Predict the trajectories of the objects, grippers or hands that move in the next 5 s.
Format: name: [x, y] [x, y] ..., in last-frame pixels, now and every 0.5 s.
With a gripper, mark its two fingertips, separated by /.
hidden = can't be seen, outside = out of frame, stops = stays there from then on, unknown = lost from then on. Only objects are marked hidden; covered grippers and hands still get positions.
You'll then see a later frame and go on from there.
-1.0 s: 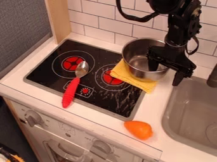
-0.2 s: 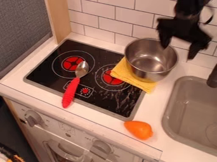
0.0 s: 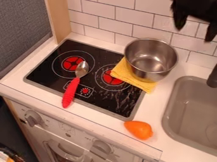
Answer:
orange toy carrot: [139, 130] [139, 130] [139, 130] [139, 130] [139, 130] [141, 130] [142, 121] [135, 93] [128, 65] [119, 43] [105, 47]
black robot gripper: [179, 29]/[208, 41] [186, 47]/[212, 61] [148, 94]/[185, 114] [128, 110]/[161, 128] [124, 122]/[155, 134] [129, 129]/[160, 139] [130, 118]/[159, 127] [124, 92]/[149, 98] [119, 65]/[140, 69] [111, 44]/[129, 46] [98, 48]/[114, 50]

